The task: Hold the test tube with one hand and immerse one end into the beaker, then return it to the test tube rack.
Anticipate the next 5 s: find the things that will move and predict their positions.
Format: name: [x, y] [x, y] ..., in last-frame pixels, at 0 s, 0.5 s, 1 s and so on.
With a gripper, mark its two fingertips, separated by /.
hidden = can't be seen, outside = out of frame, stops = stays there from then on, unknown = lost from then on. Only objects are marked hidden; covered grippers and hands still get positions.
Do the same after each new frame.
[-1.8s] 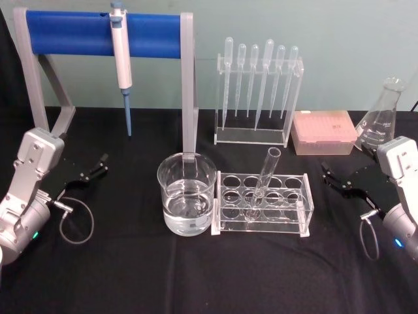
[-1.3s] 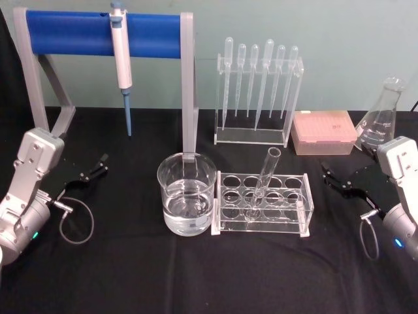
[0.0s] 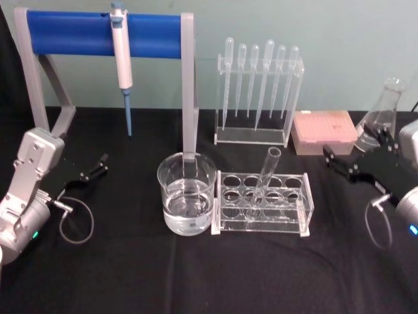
glass test tube: [262, 185] [262, 185] [262, 185] [262, 185] [262, 185] [262, 185] [262, 185] [262, 185] [262, 180] [268, 158] [270, 135]
robot's right gripper: [327, 153]/[365, 131] [315, 179]/[348, 152] [289, 208]/[315, 176] [270, 194]/[294, 163] [257, 191]/[280, 160] [254, 189]/[276, 158] [258, 182]/[272, 163] [264, 177]/[269, 170] [264, 173]/[270, 166] [269, 149]/[273, 141] [270, 124]/[275, 115]

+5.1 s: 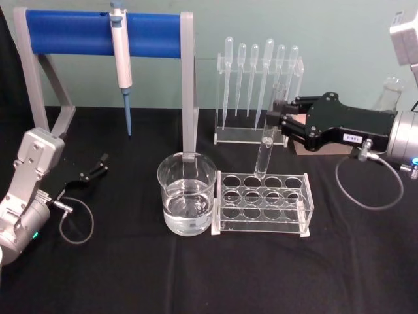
glass test tube: [270, 131] [272, 122] stops
robot's right gripper: [271, 120]/[276, 112] [273, 109]/[278, 102] stops

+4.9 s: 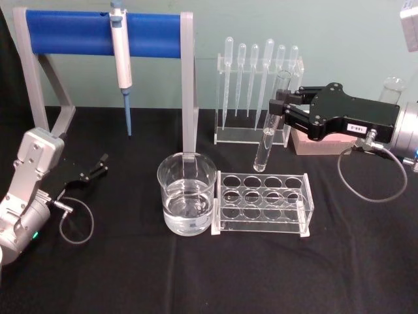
glass test tube: [272, 121] [272, 121] [272, 121] [272, 121] [254, 113] [217, 110] [197, 129] [193, 158] [191, 174] stops
robot's right gripper: [274, 109]/[278, 102] [274, 109]/[278, 102] [274, 109]/[278, 102] [274, 109]/[278, 102] [261, 101]/[266, 93] [212, 89]/[216, 80] [194, 119]/[197, 110] [189, 153]/[193, 145] [190, 165]/[193, 157] [190, 169]/[193, 161] [190, 169]/[193, 161]

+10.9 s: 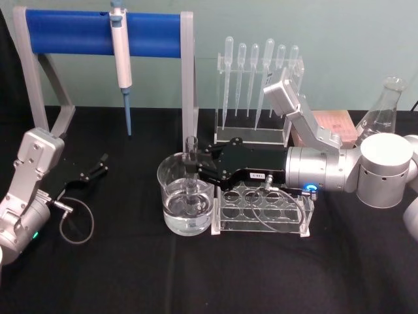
glass test tube: [191, 177] [191, 177] [191, 177] [191, 177] [191, 177] [192, 171] [194, 153] [214, 137] [256, 141] [274, 150] [272, 158]
robot's right gripper: [190, 168]/[193, 160] [190, 168]/[193, 160] [190, 168]/[193, 160] [190, 168]/[193, 160] [190, 168]/[193, 160] [190, 164]/[193, 156] [190, 145]/[194, 137] [209, 113]/[213, 103] [257, 126]/[262, 116] [279, 142]/[284, 133] [275, 149]/[279, 141]

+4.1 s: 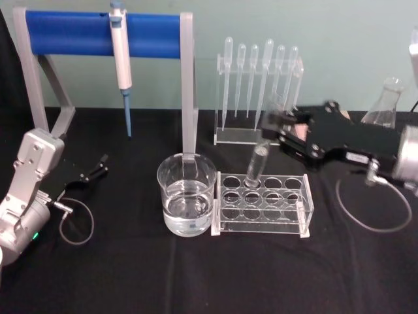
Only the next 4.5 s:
glass test tube: [265, 142] [276, 152] [271, 160] [266, 168] [264, 175] [261, 181] [262, 187] [263, 190] stops
robot's right gripper: [267, 132]/[271, 122] [279, 144]/[283, 136] [273, 150]/[278, 142] [268, 161]/[272, 153] [263, 172]/[268, 165] [263, 173]/[267, 165] [258, 178]/[270, 158] [291, 120]/[321, 92] [358, 118]/[402, 109] [366, 132]/[410, 127]

